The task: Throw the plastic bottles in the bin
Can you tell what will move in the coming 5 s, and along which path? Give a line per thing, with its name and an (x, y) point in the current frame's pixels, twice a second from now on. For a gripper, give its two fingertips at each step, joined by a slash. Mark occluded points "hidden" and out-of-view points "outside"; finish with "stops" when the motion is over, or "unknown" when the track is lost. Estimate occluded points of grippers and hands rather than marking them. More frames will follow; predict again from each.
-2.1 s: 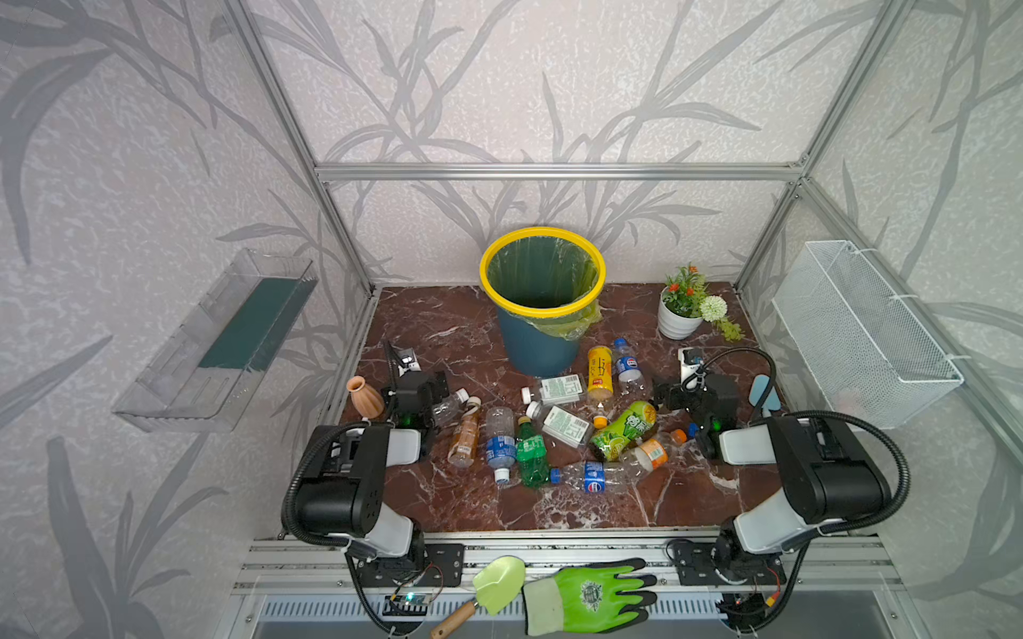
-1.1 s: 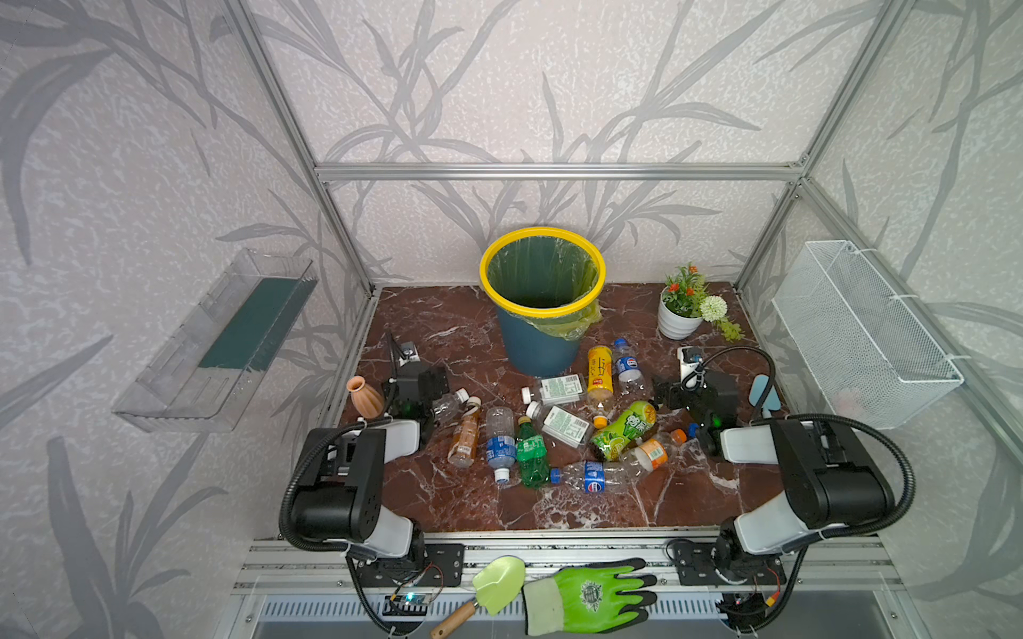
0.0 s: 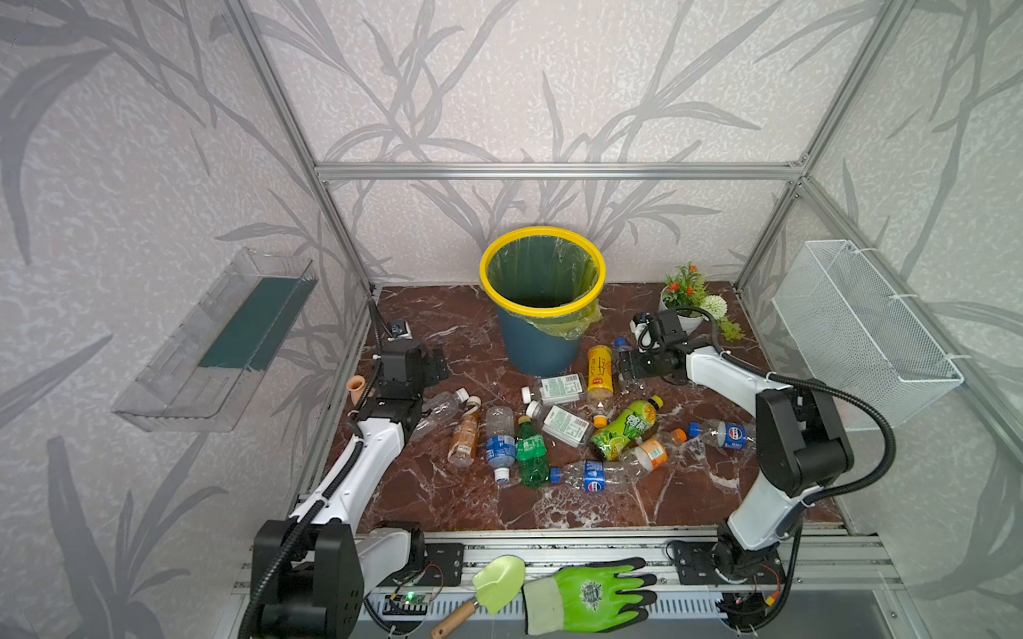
clear bottle with blue label and blue cap: (627, 366) (627, 364) (631, 353) (685, 265) (566, 274) hidden hidden hidden hidden hidden hidden
clear bottle with white cap: (435, 415) (435, 415) (435, 415) (435, 415) (435, 415) (435, 415) (435, 415) (433, 416) (432, 418) (435, 419) (430, 391)
robot's left gripper: (396, 361)/(436, 352) (401, 362)/(441, 353) (397, 362)/(438, 350) (403, 356)/(444, 344) (428, 341)/(471, 338) (417, 347)/(461, 342) (420, 384)/(460, 383) (420, 393)/(452, 406) (423, 403)/(452, 417) (429, 414)/(453, 426) (432, 394)/(451, 401)
robot's right gripper: (618, 367)/(646, 363) (618, 371)/(639, 367) (623, 359)/(639, 357) (674, 277)/(694, 271) (564, 265)/(588, 256) (619, 256)/(660, 240) (654, 338)/(689, 341) (671, 342)/(706, 349) (676, 348)/(709, 357) (683, 349)/(715, 361) (685, 352)/(716, 364)

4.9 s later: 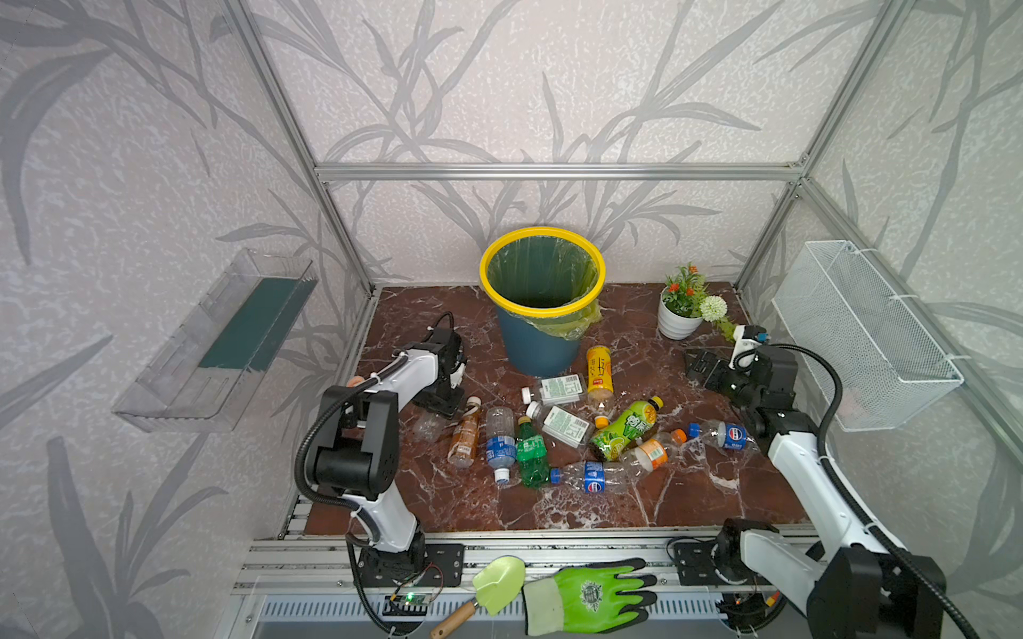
clear bottle with white cap: (438, 415) (396, 292) (494, 269) (564, 305) hidden hidden hidden hidden hidden hidden hidden
clear Pepsi bottle: (726, 435) (726, 435) (726, 435) (726, 435) (726, 435) (726, 435) (727, 435) (731, 417) (738, 388) (721, 315) (641, 281)
robot's left gripper: (433, 407)/(451, 415) (398, 288)/(425, 290) (507, 226)/(535, 233) (469, 228)/(519, 240) (460, 289)/(506, 300) (464, 295)/(509, 310) (468, 301)/(512, 317) (466, 303)/(510, 318) (462, 303)/(506, 317) (413, 324)/(459, 316) (404, 356)/(447, 342)
robot's right gripper: (685, 351)/(717, 364) (692, 348)/(724, 361) (697, 361)/(730, 375) (700, 380)/(735, 398) (706, 408)/(740, 433) (717, 421)/(747, 456) (721, 425)/(749, 461) (716, 428)/(739, 454) (719, 416)/(735, 434) (735, 333)/(750, 344) (574, 257)/(603, 256)

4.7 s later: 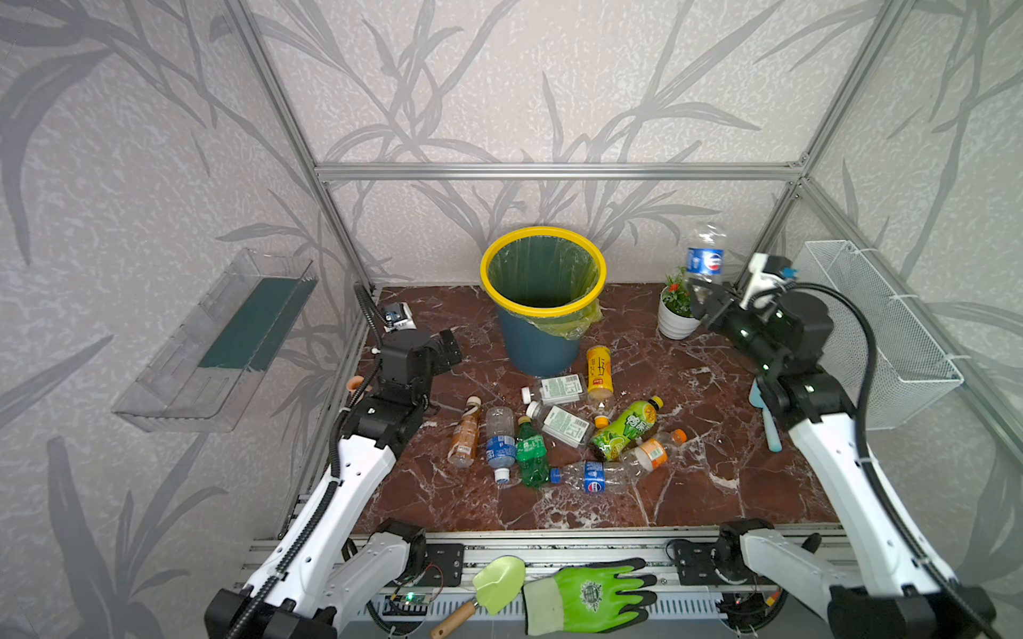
clear Pepsi bottle: (703, 267) (600, 291) (545, 304) stops
brown-label bottle: (465, 435) (465, 435) (465, 435) (465, 435) (465, 435) (467, 434) (459, 412) (452, 326) (499, 234) hidden hidden
robot's left gripper: (404, 344)/(447, 330) (402, 359)/(445, 345) (422, 372)/(464, 363) (445, 416)/(482, 410) (451, 439)/(483, 433) (454, 444)/(485, 439) (459, 438)/(480, 435) (423, 347)/(447, 343) (487, 222)/(521, 227) (473, 236)/(521, 244) (448, 308)/(494, 310)
robot's right gripper: (686, 282)/(701, 289) (584, 247)/(618, 245) (635, 287)/(672, 288) (662, 344)/(695, 356) (660, 346)/(690, 361) (661, 344)/(690, 360) (661, 344)/(688, 360) (663, 345)/(689, 362) (669, 346)/(695, 364) (679, 346)/(707, 365) (673, 357)/(699, 375)

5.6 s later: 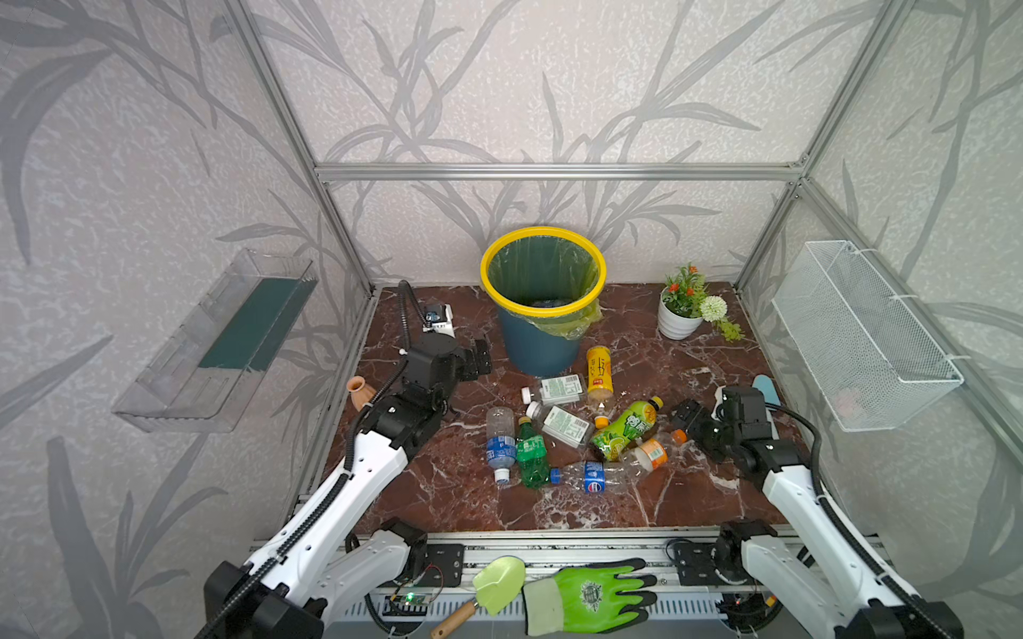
clear bottle with orange label and cap: (651, 455) (651, 455) (654, 454) (694, 409) (674, 267) (599, 268) (532, 300) stops
blue-label bottle with white cap: (500, 444) (500, 444) (500, 444) (500, 444) (500, 444) (500, 444) (500, 444) (500, 444) (500, 444) (500, 443) (484, 414)
robot's left gripper: (441, 341)/(485, 337) (442, 345)/(485, 341) (437, 344)/(481, 340) (430, 350)/(473, 342) (433, 374)/(474, 362) (437, 395)/(476, 381) (454, 407)/(492, 398) (478, 442)/(515, 437) (485, 447)/(515, 445) (486, 444)/(514, 443) (485, 426)/(507, 424)
robot's right gripper: (668, 412)/(694, 435) (647, 442)/(674, 466) (649, 444)/(670, 463) (676, 413)/(692, 424) (693, 253)/(707, 261) (596, 222)/(627, 228) (639, 279)/(670, 284) (652, 352)/(679, 366) (648, 355)/(673, 371) stops

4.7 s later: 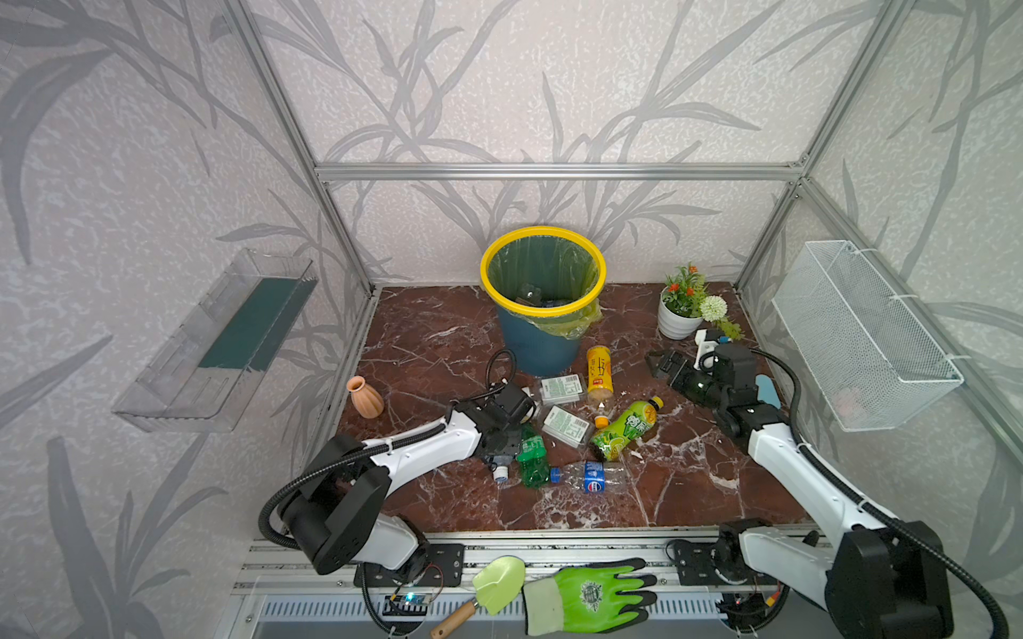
blue-label bottle with white cap: (500, 443) (473, 395) (504, 346) (534, 297) (542, 290) stops
lime-green bottle with yellow cap: (625, 430) (625, 430) (625, 430) (625, 430) (624, 429) (623, 427) (623, 425) (628, 419) (699, 359) (657, 274) (533, 271)
robot's left gripper: (488, 443)/(513, 441) (465, 394)/(488, 391) (453, 269)/(482, 274) (498, 227)/(545, 235) (450, 251)/(503, 259) (431, 356)/(477, 353) (427, 362)/(472, 356) (430, 366)/(474, 359) (429, 368)/(472, 359) (430, 372)/(472, 361) (436, 375)/(477, 364)
robot's right gripper: (647, 356)/(671, 372) (649, 354)/(673, 370) (654, 350)/(677, 366) (664, 360)/(689, 375) (659, 369)/(683, 386) (624, 419)/(651, 436) (614, 412)/(640, 430) (619, 405)/(637, 421) (662, 355)/(675, 366) (697, 225)/(715, 227) (590, 232)/(627, 230)

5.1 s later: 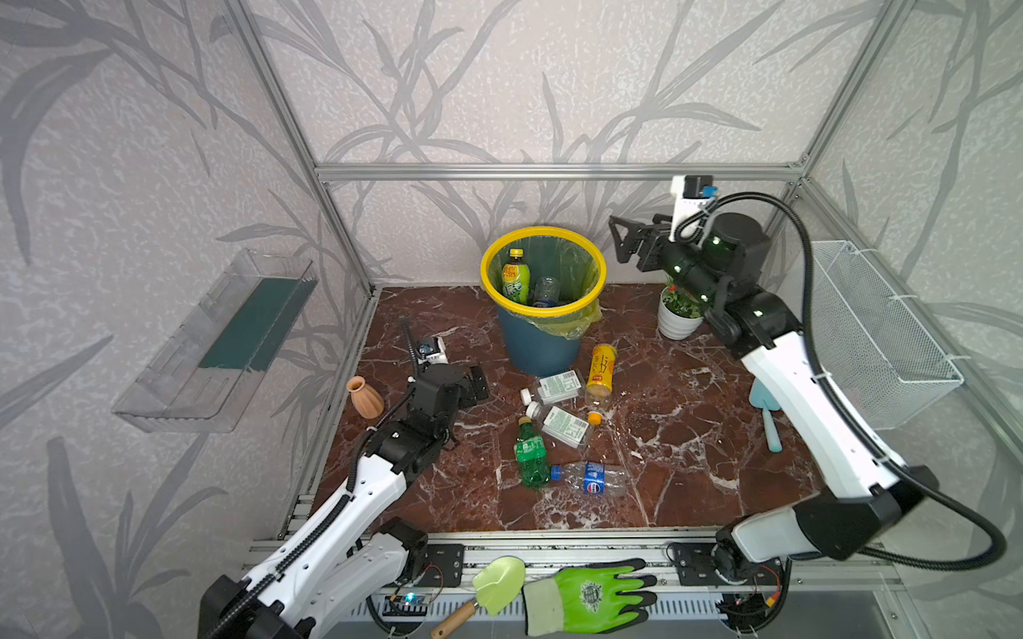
yellow-label bottle: (599, 380) (599, 380) (599, 380) (606, 381) (654, 362) (713, 262) (575, 266) (519, 294) stops
robot's left gripper: (437, 375)/(479, 365) (443, 374)/(484, 367) (455, 383)/(495, 376) (457, 385)/(496, 379) (452, 382)/(492, 375) (444, 358)/(486, 350) (450, 354)/(492, 346) (454, 353)/(495, 347) (520, 384)/(558, 404) (595, 448)/(609, 486) (600, 475)/(607, 509)
robot's right gripper: (611, 221)/(650, 217) (621, 309)/(655, 312) (601, 365)/(628, 373) (590, 372)/(613, 379) (630, 357)/(644, 366) (728, 245)/(744, 244) (557, 232)/(584, 231) (605, 223)/(639, 218) (639, 349)/(669, 356) (673, 370)/(703, 386) (676, 371)/(704, 388)

